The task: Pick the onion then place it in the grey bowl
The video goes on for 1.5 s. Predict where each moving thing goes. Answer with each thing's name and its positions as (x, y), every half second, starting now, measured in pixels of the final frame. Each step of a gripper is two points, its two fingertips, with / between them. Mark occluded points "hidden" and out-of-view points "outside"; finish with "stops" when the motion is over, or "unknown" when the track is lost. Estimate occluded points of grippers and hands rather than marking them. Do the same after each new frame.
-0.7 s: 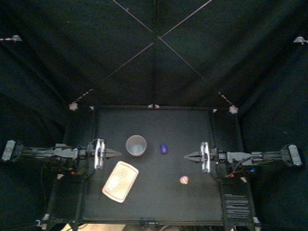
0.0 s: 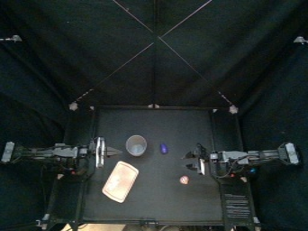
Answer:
right gripper: (186, 166)/(181, 158) (187, 183)/(183, 173) (186, 185)/(182, 174) (184, 186)/(181, 176)

